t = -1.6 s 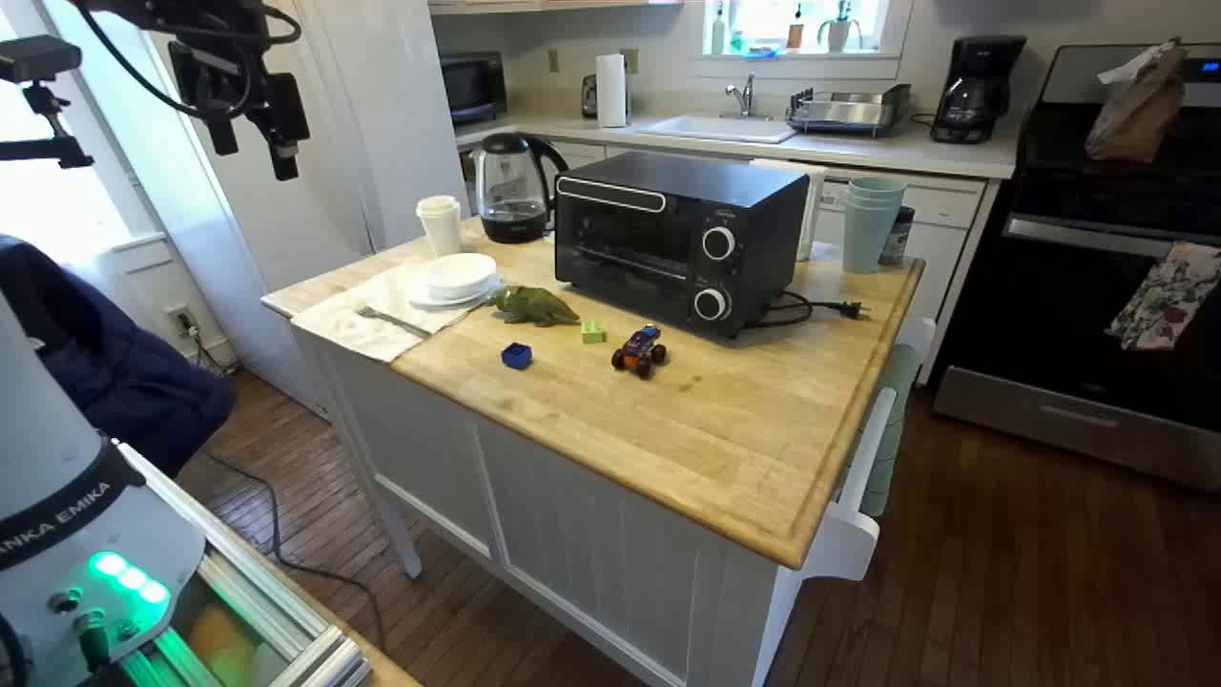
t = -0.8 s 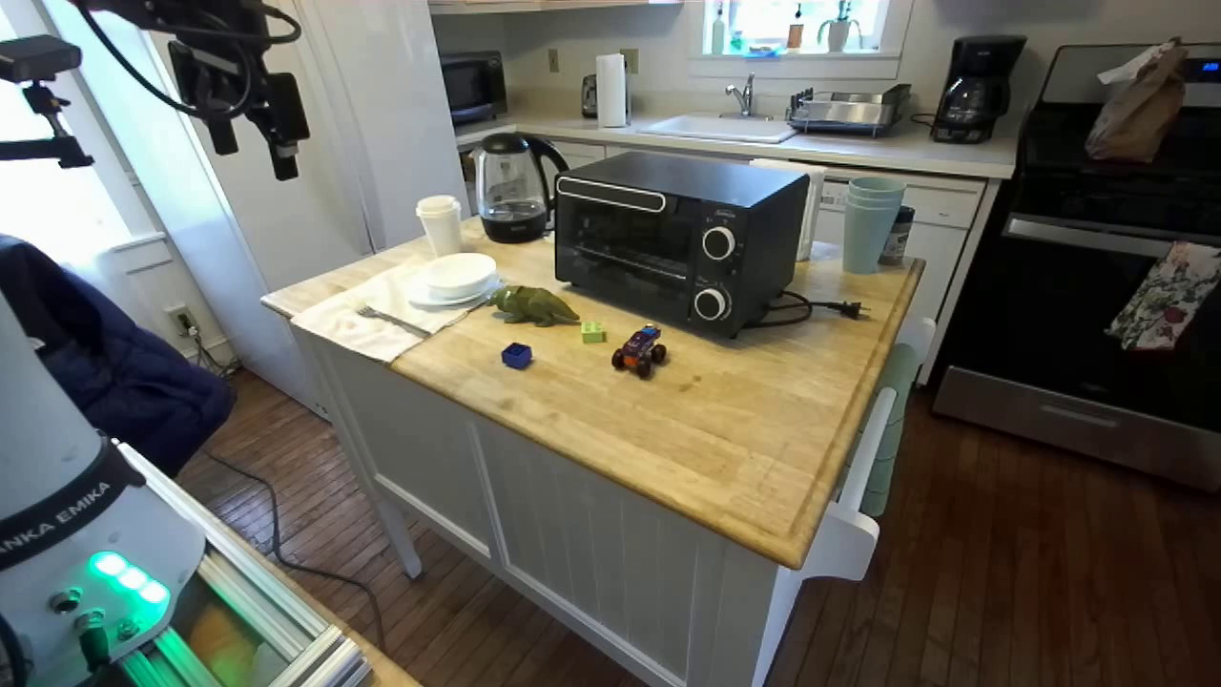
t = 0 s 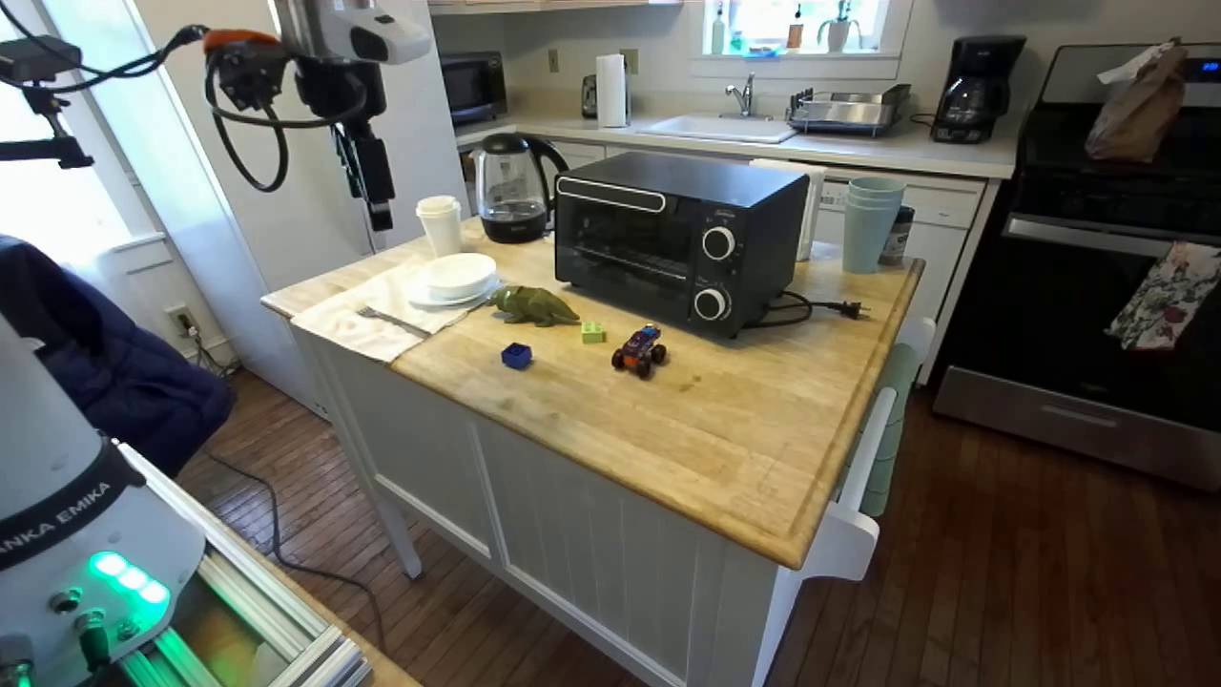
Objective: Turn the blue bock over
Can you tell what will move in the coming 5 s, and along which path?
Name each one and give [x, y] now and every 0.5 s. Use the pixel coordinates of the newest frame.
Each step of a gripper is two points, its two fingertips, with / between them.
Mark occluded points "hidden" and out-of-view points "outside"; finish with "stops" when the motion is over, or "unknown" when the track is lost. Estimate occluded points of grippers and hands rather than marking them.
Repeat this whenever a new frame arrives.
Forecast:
gripper: [385, 228]/[366, 198] [396, 265]/[387, 231] [414, 270]/[411, 236] [468, 312]/[480, 275] [487, 338]/[500, 302] [490, 336]/[503, 300] [502, 344]/[520, 306] [497, 367]/[522, 333] [507, 373]/[534, 341] stops

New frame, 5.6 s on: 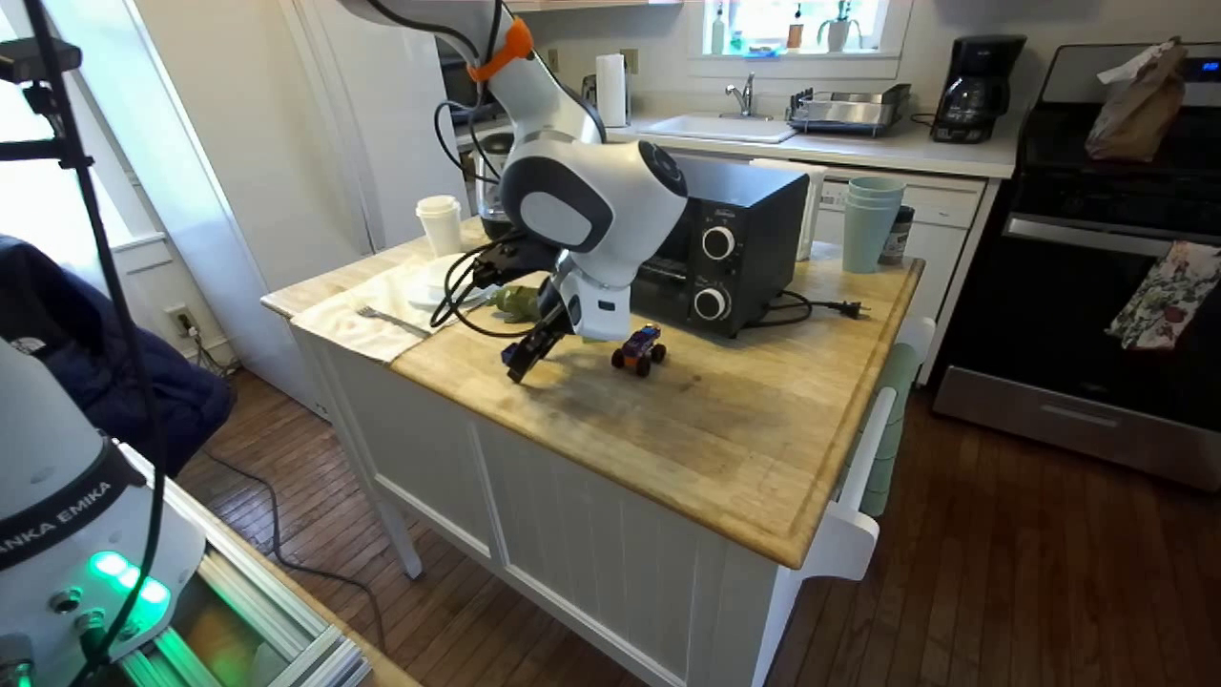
gripper: [513, 380]/[537, 357] [509, 380]/[538, 354] [502, 382]/[534, 354] [504, 381]/[530, 357] [506, 376]/[529, 356] [513, 370]/[525, 358] [515, 366]/[527, 354] [513, 355]/[525, 345] [523, 361]/[535, 350] [535, 362]/[547, 350] [544, 366]/[555, 354]

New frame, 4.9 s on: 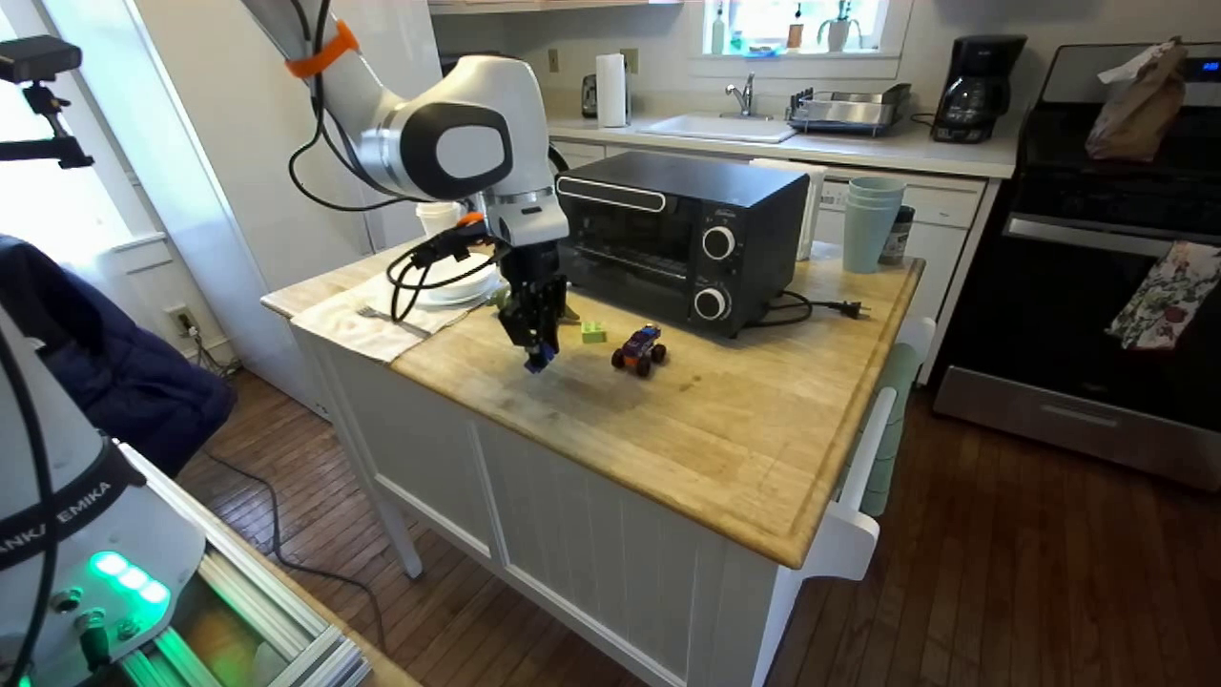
blue toy block: [538, 359] [549, 362] [553, 364] stops
gripper: [540, 364]/[552, 352] [553, 365]/[564, 353] [560, 364]/[571, 352] [557, 367]/[568, 355] [556, 371]/[567, 359] [561, 371]/[571, 359] [557, 374]/[571, 356] [546, 375]/[570, 346] [560, 380]/[575, 351] stops

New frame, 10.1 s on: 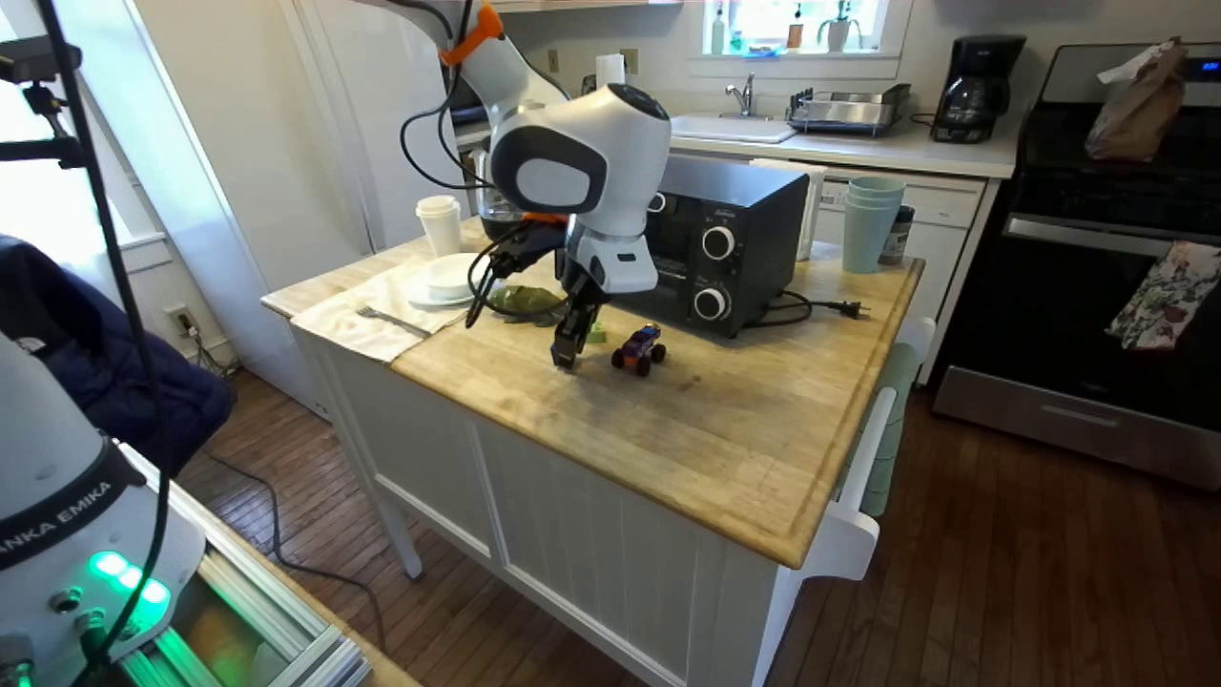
blue toy block: [563, 353] [563, 356] [568, 361] [575, 367] stops
gripper: [566, 366]/[574, 353] [566, 366]/[575, 354] [573, 371]/[584, 359] [582, 376]/[593, 364] [583, 375]/[593, 364] [580, 374]/[592, 363] [582, 376]/[593, 364] [569, 381]/[590, 358] [568, 376]/[593, 347] [583, 365]/[596, 334] [572, 351]/[577, 318]

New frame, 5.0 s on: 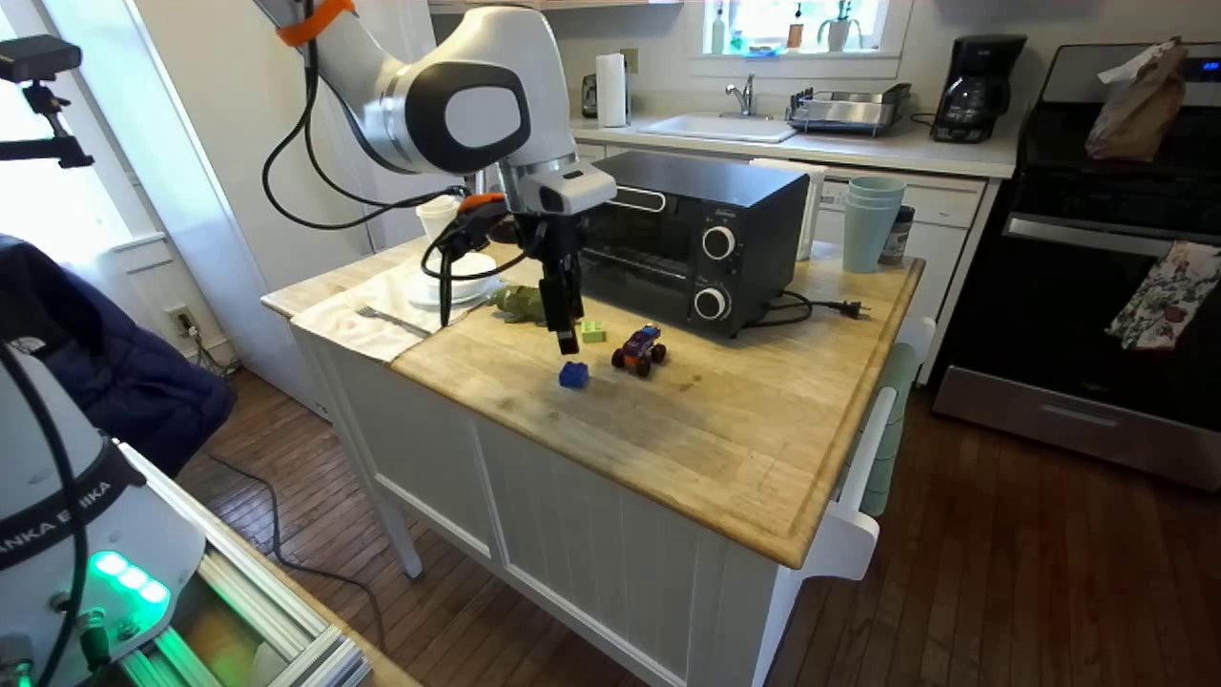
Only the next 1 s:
gripper: [572, 351]/[577, 318] [578, 331]/[576, 300] [582, 308]/[571, 276]

